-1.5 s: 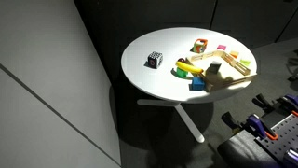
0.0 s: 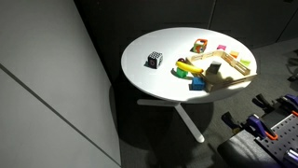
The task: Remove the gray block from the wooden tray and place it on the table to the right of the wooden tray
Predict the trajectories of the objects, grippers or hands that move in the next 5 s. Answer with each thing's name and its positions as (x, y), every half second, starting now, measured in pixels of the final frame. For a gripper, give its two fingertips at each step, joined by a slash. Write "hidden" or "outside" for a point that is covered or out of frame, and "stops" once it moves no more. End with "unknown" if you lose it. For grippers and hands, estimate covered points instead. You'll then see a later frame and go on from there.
robot gripper: outside (263, 10)/(278, 5) (255, 16)/(269, 11) (243, 25)/(254, 20) (236, 33)/(246, 27) (232, 38)/(243, 32) (227, 46)/(237, 39) (219, 55)/(229, 48) (212, 64)/(221, 58) (209, 66)/(218, 60) (210, 66)/(216, 62)

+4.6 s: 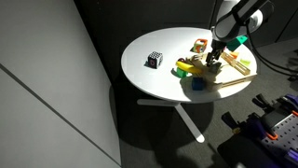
gray block: (215, 67) (216, 67) (224, 61) (232, 54) (241, 48) (240, 50) (240, 53) stops
robot gripper: (208, 66)/(217, 60) (210, 66)/(216, 62) (218, 60)/(225, 56) (227, 53)/(235, 49) (236, 47)/(245, 43) (236, 46)/(247, 42) (237, 45)/(249, 41) (239, 43)/(251, 39) (248, 37)/(258, 34) (251, 33)/(263, 30) (251, 31)/(265, 28)

